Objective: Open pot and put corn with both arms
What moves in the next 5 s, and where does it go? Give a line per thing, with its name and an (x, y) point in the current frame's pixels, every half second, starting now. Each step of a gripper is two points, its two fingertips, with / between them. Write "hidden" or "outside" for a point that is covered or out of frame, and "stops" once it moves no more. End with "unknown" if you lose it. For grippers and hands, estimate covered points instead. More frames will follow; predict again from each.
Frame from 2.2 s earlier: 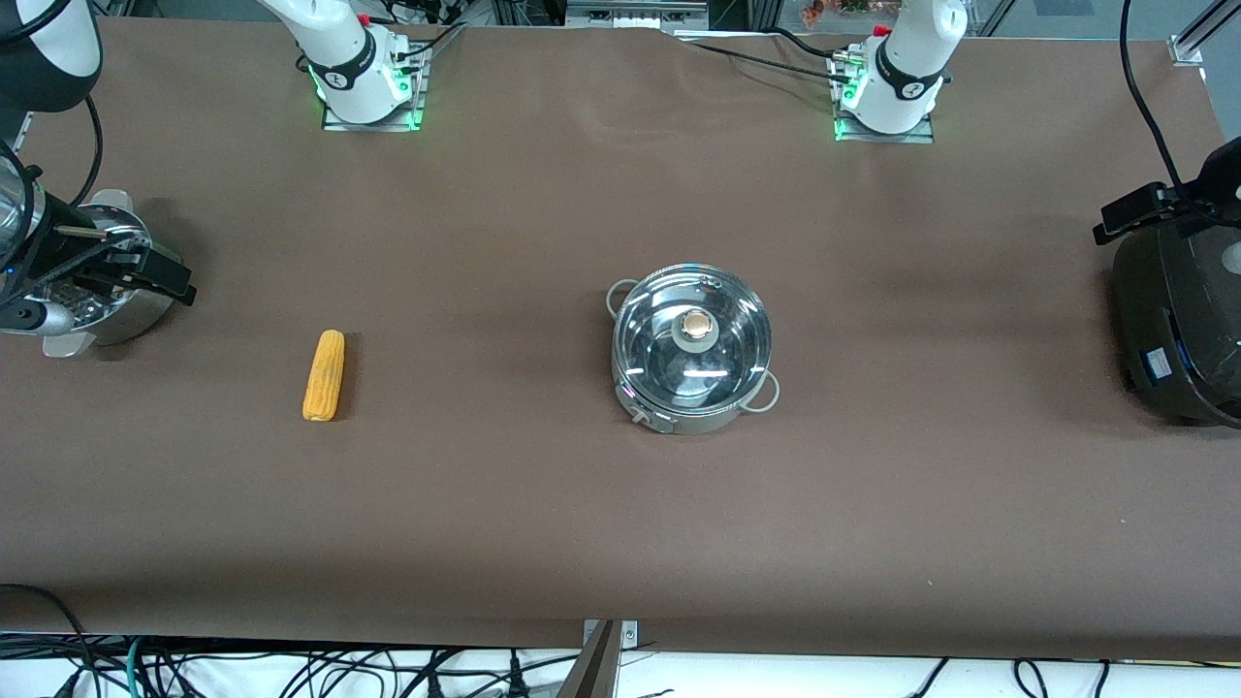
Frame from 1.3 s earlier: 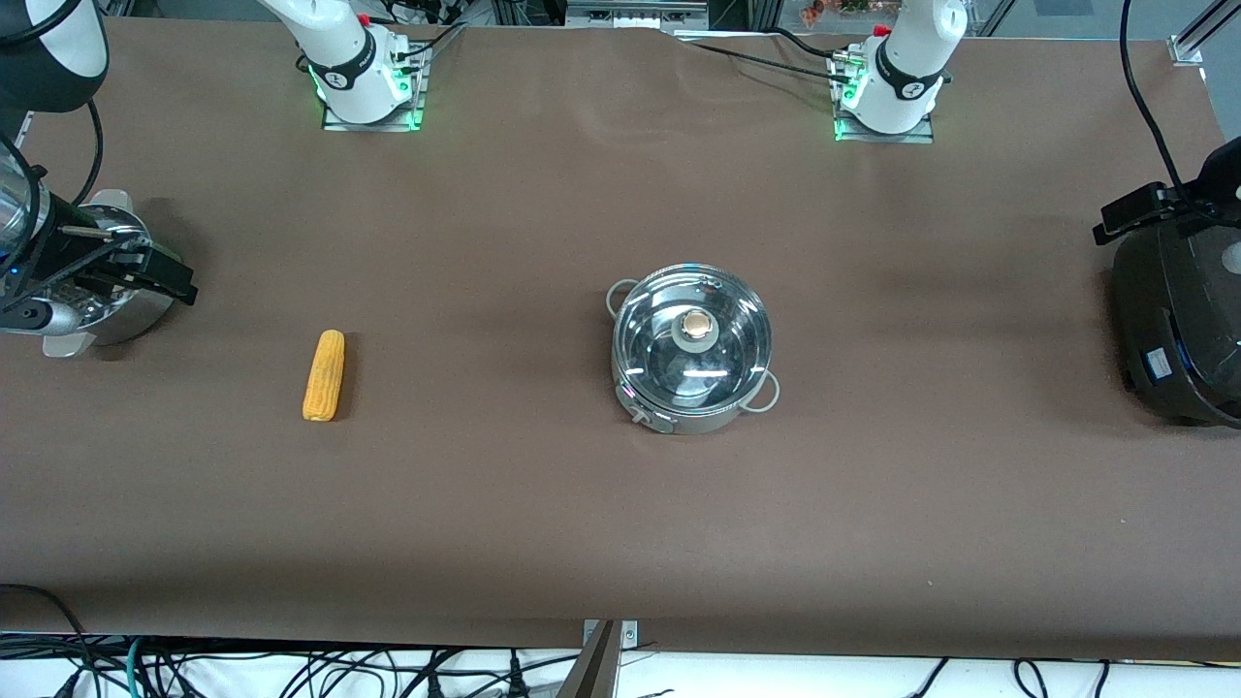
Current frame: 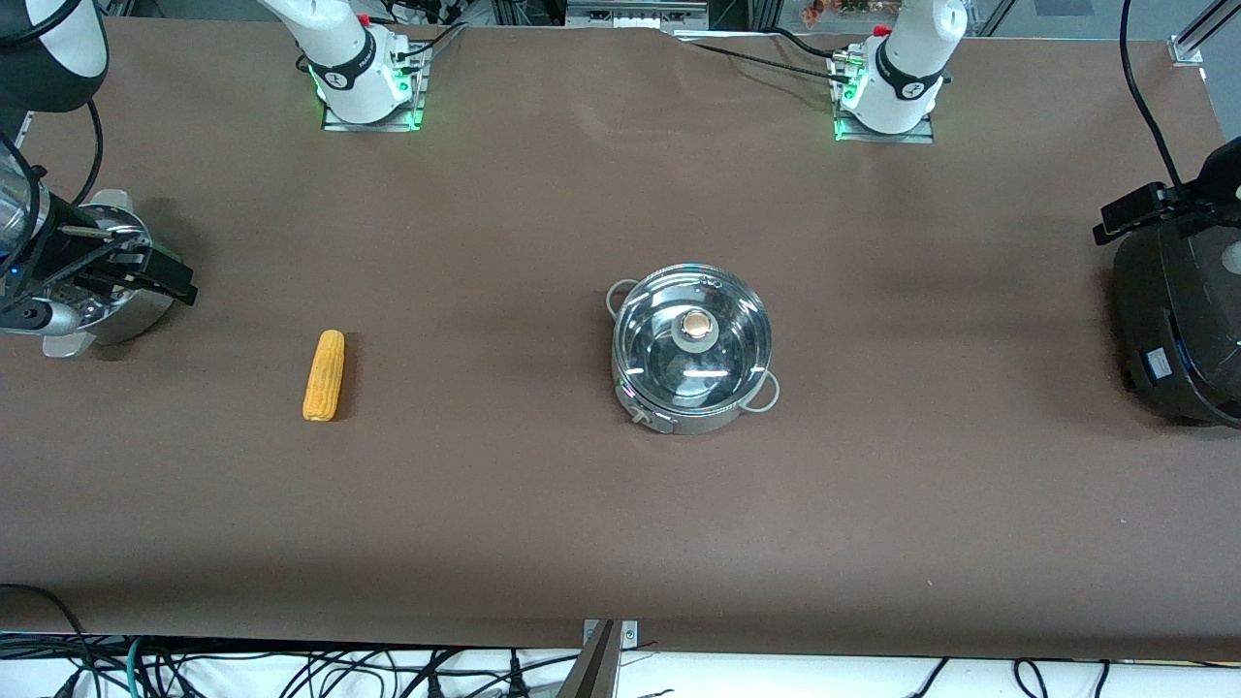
robot's left gripper: (1099, 236)/(1177, 229) (1099, 236)/(1177, 229) (1098, 238)/(1176, 231) (1096, 243)/(1174, 236) (1073, 262)/(1148, 257) (946, 284)/(1013, 281) (821, 312)/(884, 308) (700, 307)/(759, 303) (660, 319)/(718, 313) (660, 325)/(716, 319) (665, 326)/(710, 322)
robot's right gripper: (113, 291)/(189, 298) (111, 290)/(187, 298) (118, 295)/(193, 303) (140, 322)/(212, 329) (171, 356)/(238, 366) (206, 372)/(267, 381) (237, 381)/(294, 389) (269, 380)/(323, 386) (293, 380)/(343, 385) stops

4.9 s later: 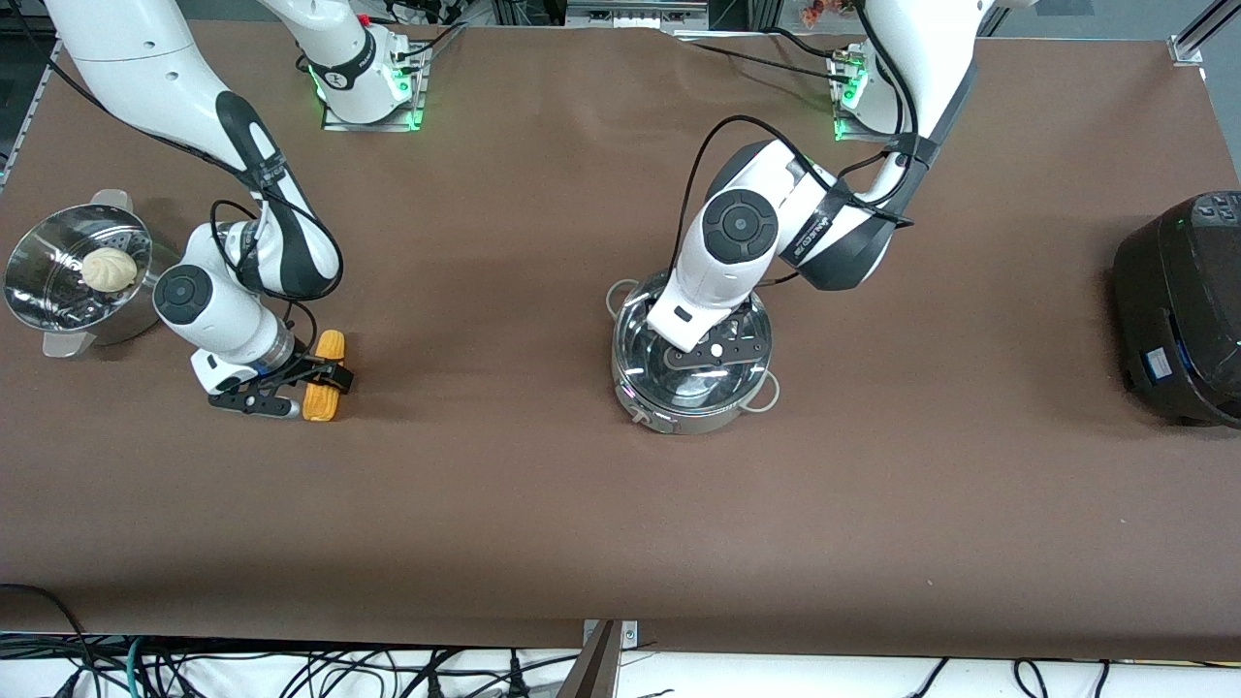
yellow corn cob: (324, 374) (324, 374) (324, 374) (329, 374) (309, 366) (275, 350) (259, 333) (347, 306) (486, 280) (593, 288) (653, 300)
glass pot lid with knob: (692, 337) (692, 337) (692, 337) (704, 333) (766, 342) (861, 363) (942, 381) (942, 376) (931, 370) stops
robot's left gripper: (664, 326)/(711, 321) (670, 328)/(708, 323) (676, 328)/(706, 324) (683, 321)/(714, 317) (734, 318)/(766, 313) (862, 350)/(895, 349) (940, 371)/(973, 373) (938, 368)/(967, 368) (928, 360)/(955, 360) (922, 360)/(964, 360) (956, 344)/(1014, 344)
robot's right gripper: (295, 381)/(342, 388) (297, 381)/(345, 387) (307, 382)/(342, 386) (320, 384)/(342, 386) (308, 381)/(326, 383) (274, 369)/(294, 371) (242, 344)/(265, 345) (337, 318)/(359, 321) (478, 293)/(501, 295) (586, 302)/(608, 304) (644, 313)/(665, 315)

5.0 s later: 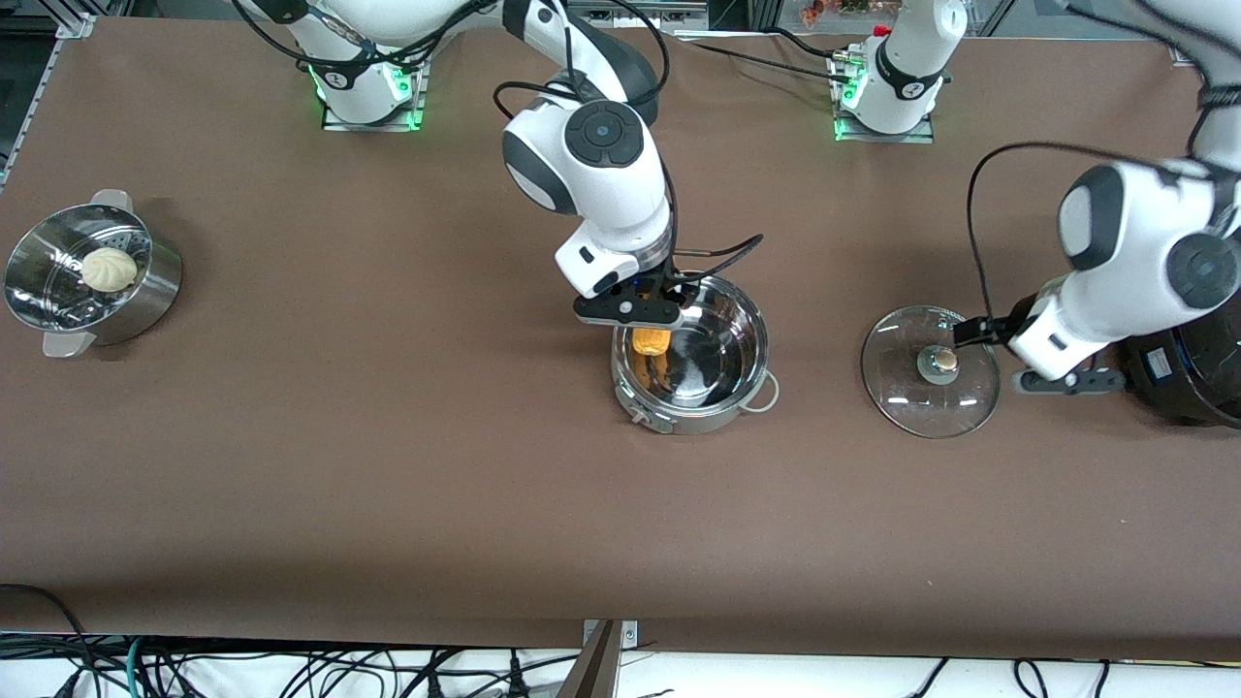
yellow corn cob: (655, 301) (685, 328) (692, 337) (695, 339) (694, 349) (701, 363) stops
robot's left gripper: (960, 341)/(1018, 341) (1026, 272)/(1097, 272) (1081, 243)/(1165, 242) (1076, 247)/(1158, 242) (1078, 250)/(1160, 244) (1090, 251)/(1172, 244) stops
robot's right gripper: (646, 314)/(667, 315) (675, 339)/(696, 341) (681, 349)/(701, 350) (686, 346)/(705, 346) (668, 350)/(709, 351) (654, 343)/(710, 346) (579, 337)/(643, 335) (368, 360)/(441, 359) (167, 362)/(242, 363) (95, 352)/(174, 352) (62, 313)/(142, 317)

